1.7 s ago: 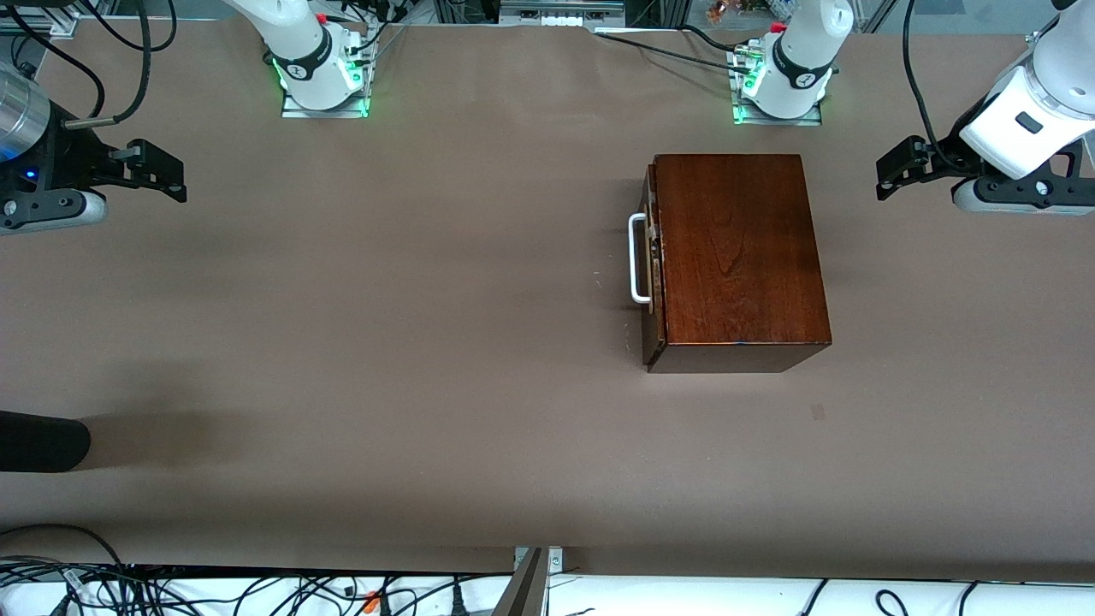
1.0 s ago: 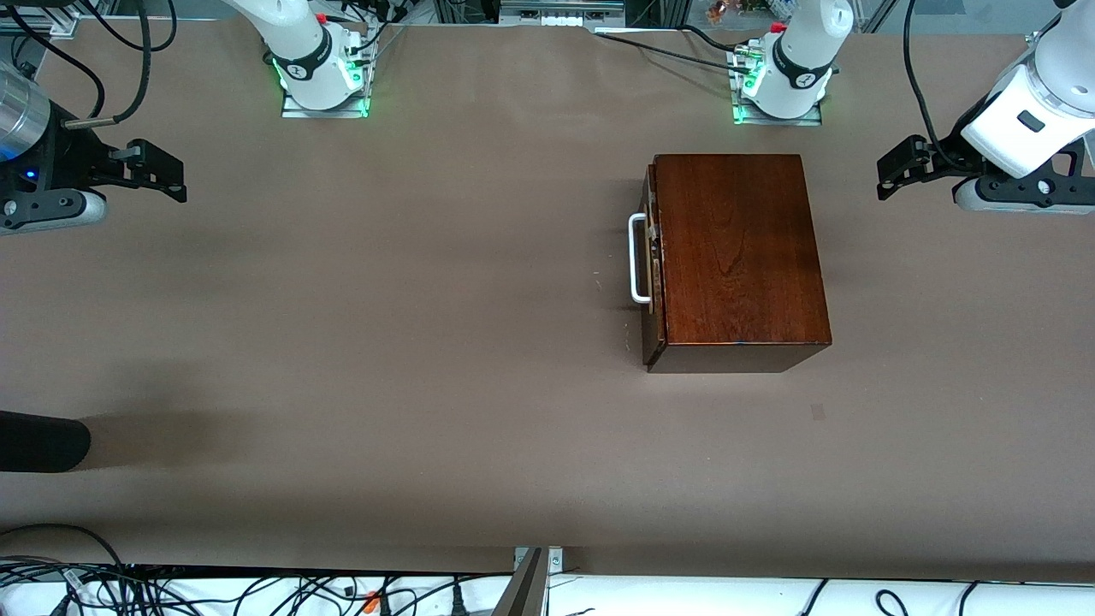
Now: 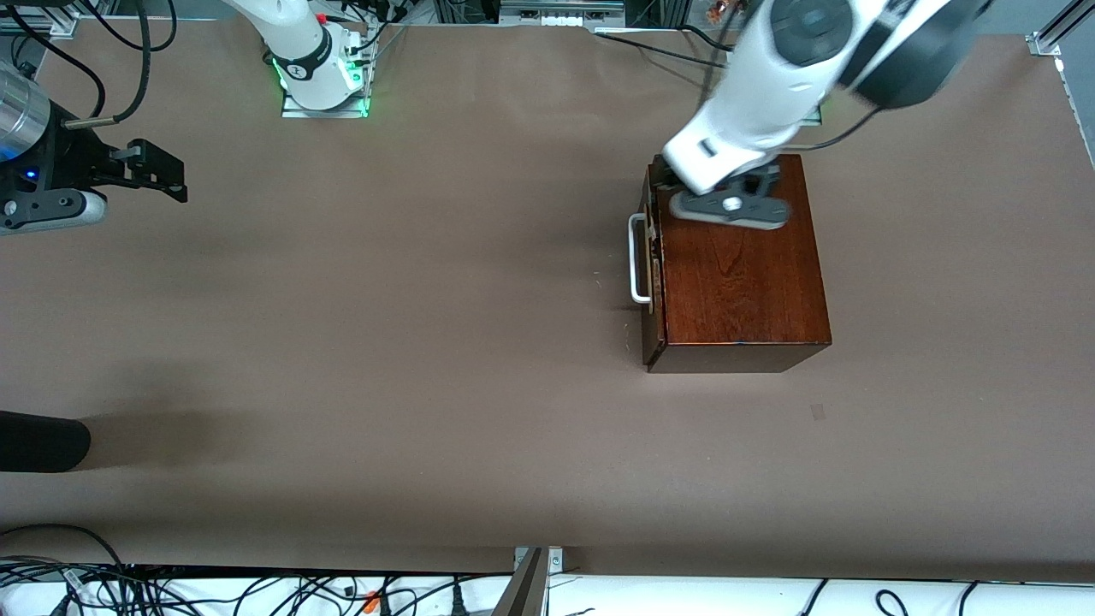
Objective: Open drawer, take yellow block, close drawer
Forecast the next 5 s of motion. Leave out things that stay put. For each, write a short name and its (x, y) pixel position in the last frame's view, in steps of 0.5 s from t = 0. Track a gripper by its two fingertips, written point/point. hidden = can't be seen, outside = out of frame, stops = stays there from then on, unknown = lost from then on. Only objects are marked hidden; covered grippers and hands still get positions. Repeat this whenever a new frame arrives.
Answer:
wooden drawer with white handle: (717, 260) (717, 260) (717, 260) (717, 260) (717, 260) (717, 260) (715, 260) (703, 260) (675, 260) (665, 260) (657, 260)
robot's left gripper: (671, 192)/(733, 200) (601, 227)/(655, 230) (593, 236)/(643, 237) (595, 240)/(643, 242) (598, 233)/(644, 236) (595, 234)/(641, 237) (589, 239)/(634, 242) (573, 242)/(620, 244) (541, 240)/(588, 243) (535, 239)/(582, 242) (527, 239)/(575, 242)

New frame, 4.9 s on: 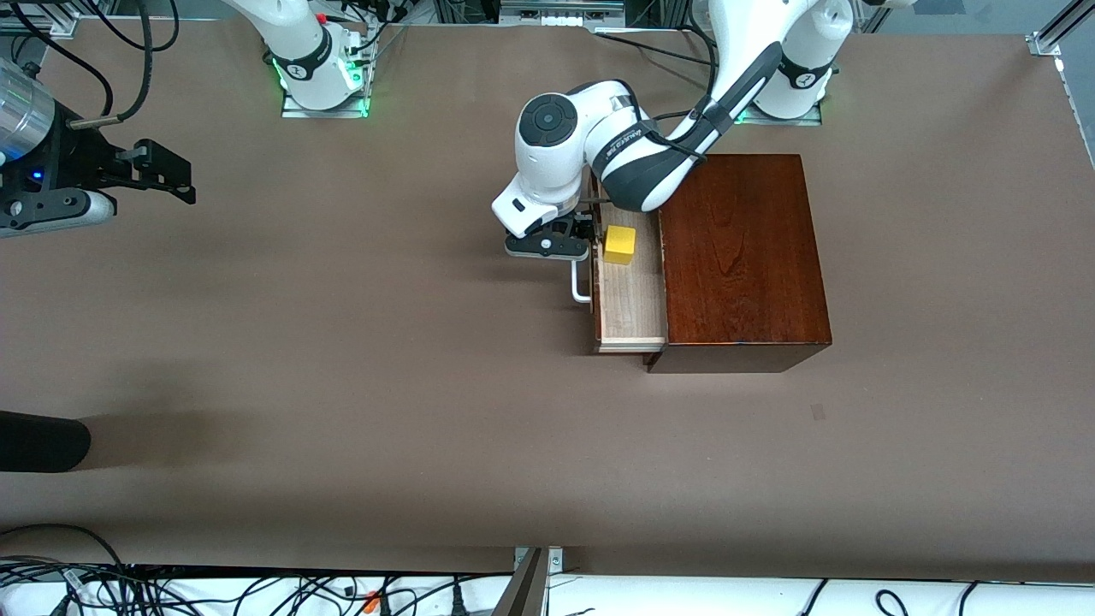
robot's left gripper: (527, 239)/(575, 242) (532, 233)/(582, 242) (600, 238)/(661, 245) (725, 253)/(793, 262) (865, 220)/(938, 229) (899, 191)/(971, 194) (902, 187)/(973, 190) (892, 201)/(962, 203) stops
robot's right gripper: (118, 209)/(190, 199) (117, 209)/(190, 199) (118, 213)/(190, 203) (215, 209)/(284, 188) (380, 204)/(435, 168) (552, 205)/(582, 165) (599, 236)/(609, 196) (614, 255)/(620, 215) (612, 261)/(616, 222) (612, 265)/(615, 228) (614, 263)/(616, 240)

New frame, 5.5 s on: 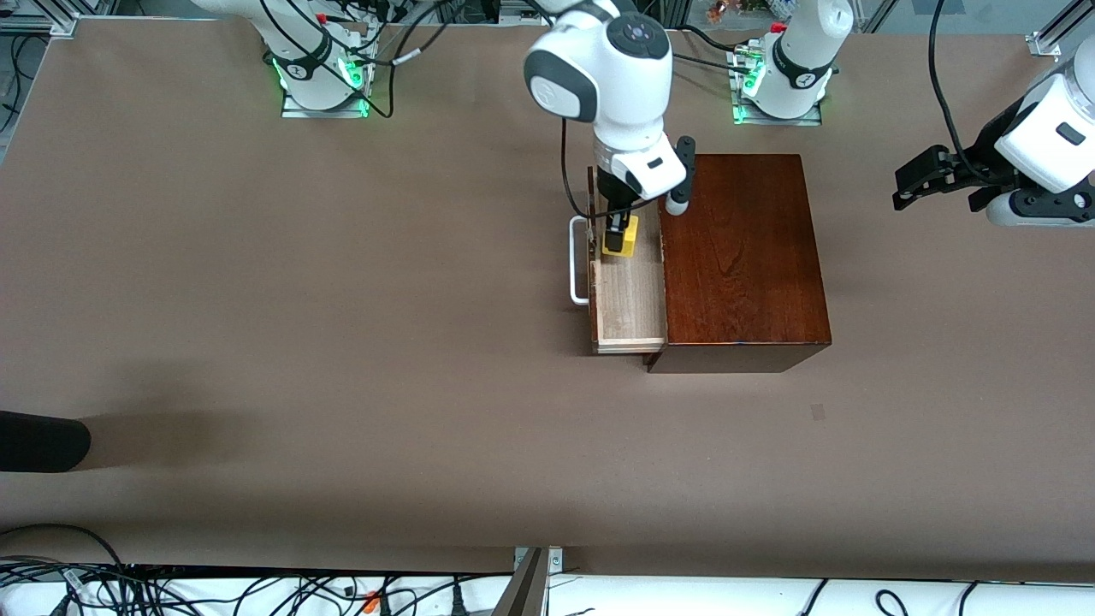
wooden drawer with white handle: (655, 260) (655, 260) (655, 260) (655, 260) (655, 260) (655, 260) (656, 260) (682, 260) (708, 260) (718, 260) (721, 260)
yellow block: (619, 234) (525, 240) (378, 312) (260, 337) (249, 313) (256, 313) (293, 324) (299, 333) (304, 343) stops
robot's left gripper: (898, 202)/(969, 204) (869, 209)/(938, 213) (802, 221)/(865, 231) (648, 191)/(698, 223) (574, 168)/(597, 221) (535, 218)/(534, 266) (550, 232)/(546, 278) (578, 233)/(574, 279) (616, 239)/(614, 286) (627, 245)/(626, 292) (632, 247)/(630, 295)
robot's right gripper: (614, 250)/(619, 226) (509, 254)/(526, 226) (352, 323)/(377, 293) (236, 343)/(268, 318) (224, 314)/(259, 298) (236, 313)/(270, 303) (275, 325)/(305, 319) (295, 345)/(322, 341) (289, 347)/(319, 345) (254, 354)/(304, 351) (190, 300)/(250, 294)

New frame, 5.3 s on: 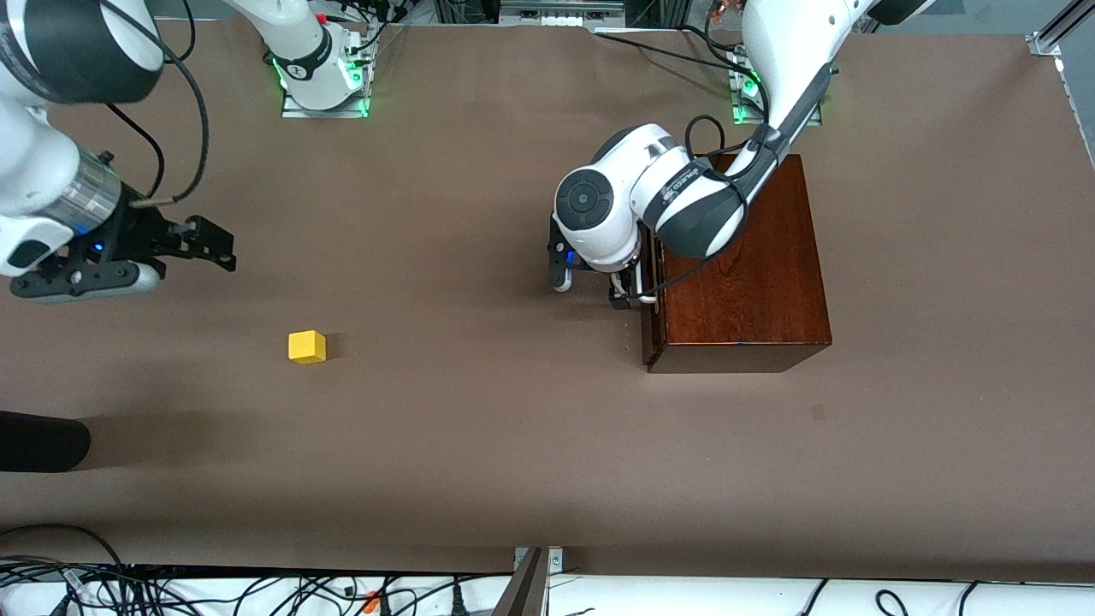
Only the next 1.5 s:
robot's left gripper: (625, 247)/(625, 295) (627, 231)/(650, 282) (719, 248)/(775, 287) (873, 247)/(946, 256)
robot's right gripper: (164, 272)/(229, 265) (148, 255)/(215, 248) (141, 243)/(209, 236) (144, 240)/(212, 233)

